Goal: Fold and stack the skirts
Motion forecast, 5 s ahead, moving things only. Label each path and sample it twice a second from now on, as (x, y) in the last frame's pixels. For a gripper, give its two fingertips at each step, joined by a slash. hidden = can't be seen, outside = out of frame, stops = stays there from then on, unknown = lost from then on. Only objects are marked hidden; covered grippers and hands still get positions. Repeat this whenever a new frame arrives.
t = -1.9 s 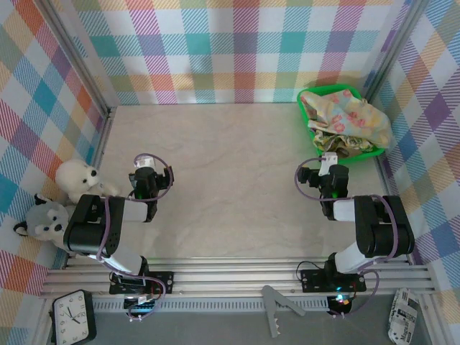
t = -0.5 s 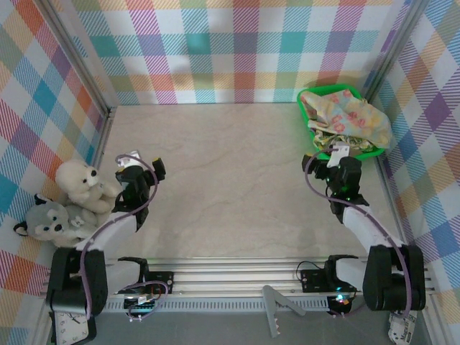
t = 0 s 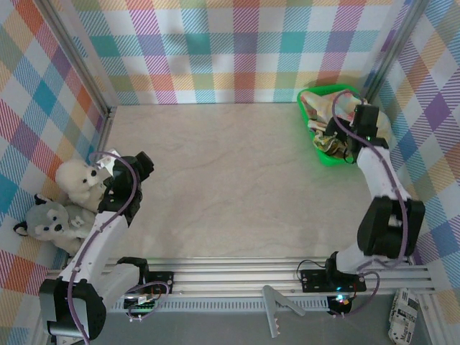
pastel floral skirt: (346, 117) (346, 117) (321, 115) (256, 132) (225, 177) (225, 178) (225, 178) (227, 177) (229, 176) (229, 173) (210, 160)
robot's left gripper: (117, 174)/(139, 157) (117, 186)/(138, 168) (127, 176)/(148, 159) (135, 170)/(156, 154) (132, 176)/(153, 158) (161, 198)/(177, 185) (153, 178)/(168, 166) (155, 175)/(169, 164) (160, 176)/(173, 165) (178, 178)/(186, 173) (180, 176)/(180, 176)
robot's right gripper: (335, 126)/(360, 135) (346, 124)/(358, 129) (330, 101)/(330, 102) (250, 93)/(250, 93) (255, 153)/(275, 151) (242, 190)/(264, 191) (199, 220)/(212, 210) (199, 238)/(208, 226) (216, 229)/(217, 228) (232, 222)/(232, 222) (231, 221)/(232, 221)

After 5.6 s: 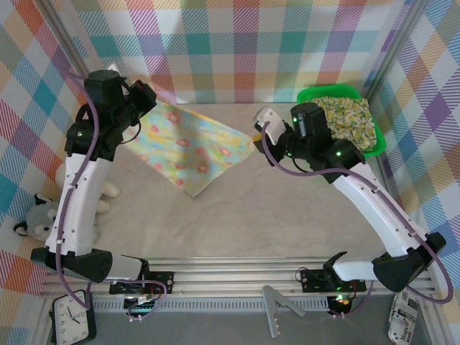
pastel floral skirt: (185, 144) (198, 149) (204, 145) (204, 146) (196, 158) (202, 173) (199, 177) (201, 178) (210, 173) (216, 170) (217, 170)
robot's left gripper: (149, 91)/(149, 91) (156, 93)/(156, 93) (161, 87)/(161, 87) (152, 86)/(152, 86) (156, 81)/(156, 81) (190, 123)/(208, 112) (172, 137)/(193, 125) (160, 186)/(179, 171) (180, 197)/(198, 182) (194, 194)/(213, 179) (174, 195)/(193, 181)
robot's right gripper: (255, 139)/(255, 139) (263, 127)/(263, 126) (265, 118)/(265, 118) (269, 119)/(269, 119) (268, 126)/(268, 126) (264, 141)/(278, 138) (234, 150)/(254, 149) (220, 166)/(238, 174) (233, 143)/(249, 152) (237, 140)/(254, 147) (238, 164)/(255, 174)

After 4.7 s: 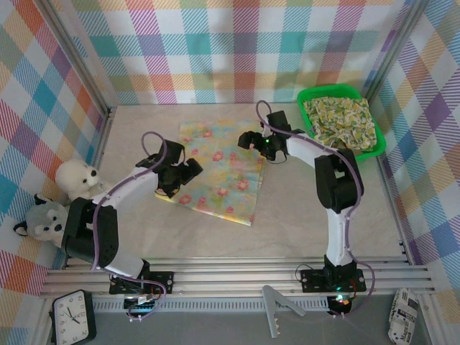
robot's left gripper: (178, 188)/(197, 172) (184, 198)/(205, 185) (181, 198)/(200, 182) (159, 207)/(166, 200) (165, 205)/(170, 199) (160, 204)/(167, 198) (165, 199)/(165, 199) (164, 198)/(165, 198) (164, 200)/(164, 199) stops
robot's right gripper: (240, 145)/(258, 153) (240, 174)/(258, 183) (245, 191)/(265, 183) (246, 189)/(265, 179) (245, 188)/(264, 178) (244, 188)/(263, 178) (239, 204)/(253, 189) (248, 235)/(250, 218) (249, 232)/(250, 220) (252, 226)/(253, 216) (251, 224)/(251, 224)

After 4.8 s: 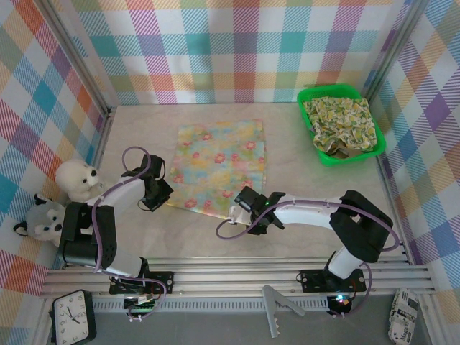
pastel floral skirt: (218, 170) (214, 175) (212, 173) (211, 171) (211, 171) (212, 169) (212, 170) (217, 175) (221, 181) (224, 185) (224, 185)
robot's left gripper: (164, 200)/(164, 200) (156, 201)/(156, 201) (154, 154)/(154, 154) (158, 152)/(158, 152) (155, 162)/(155, 162) (164, 151)/(164, 151) (163, 155)/(182, 141) (186, 164)/(203, 150) (191, 179)/(208, 165) (169, 168)/(185, 161) (171, 179)/(183, 175)
robot's right gripper: (252, 225)/(252, 221) (254, 225)/(254, 225) (258, 161)/(258, 161) (252, 157)/(252, 157) (254, 164)/(254, 163) (250, 142)/(250, 142) (242, 146)/(260, 141) (228, 150)/(244, 159) (235, 163)/(252, 172) (246, 156)/(265, 160) (254, 157)/(268, 155)

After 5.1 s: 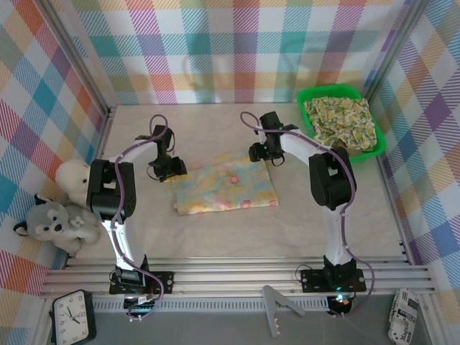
pastel floral skirt: (224, 185) (224, 185) (222, 175) (224, 167) (224, 167) (225, 168) (220, 168) (216, 166) (223, 166) (230, 166) (233, 166)
robot's left gripper: (171, 179)/(183, 175) (177, 179)/(177, 179) (171, 160)/(171, 160) (167, 160)/(185, 153) (168, 186)/(186, 176) (183, 185)/(192, 178) (184, 183)/(185, 183) (174, 171)/(175, 171) (192, 161)/(193, 161) (231, 169)/(232, 169) (239, 168)/(240, 168)
robot's right gripper: (254, 158)/(266, 156) (261, 159)/(261, 159) (266, 141)/(266, 141) (256, 135)/(268, 135) (241, 153)/(259, 159) (242, 168)/(259, 178) (241, 167)/(258, 178) (246, 173)/(251, 176) (242, 186)/(242, 186) stops

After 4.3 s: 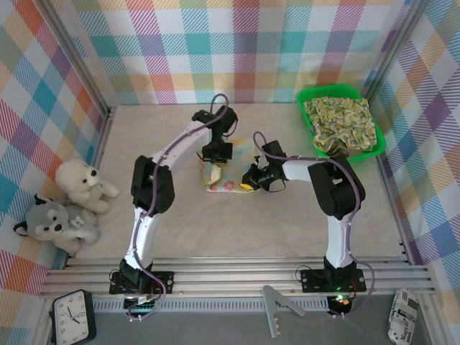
pastel floral skirt: (229, 165) (232, 166) (234, 167) (236, 167) (236, 167) (236, 167) (232, 175) (231, 179) (227, 178) (223, 179) (222, 180)
robot's left gripper: (221, 163)/(221, 163) (238, 168)/(238, 168) (242, 173)/(243, 173) (246, 168)/(253, 166) (221, 142)/(241, 132) (223, 154)/(240, 143) (213, 172)/(231, 161) (211, 171)/(231, 160) (214, 165)/(232, 152) (205, 173)/(221, 157) (205, 173)/(220, 158)
robot's right gripper: (241, 185)/(241, 185) (241, 185)/(241, 185) (242, 184)/(244, 184) (261, 165)/(270, 170) (249, 175)/(250, 175) (243, 178)/(243, 178) (254, 172)/(254, 172) (251, 162)/(256, 164) (241, 183)/(242, 183) (244, 180)/(246, 181) (240, 190)/(247, 193)

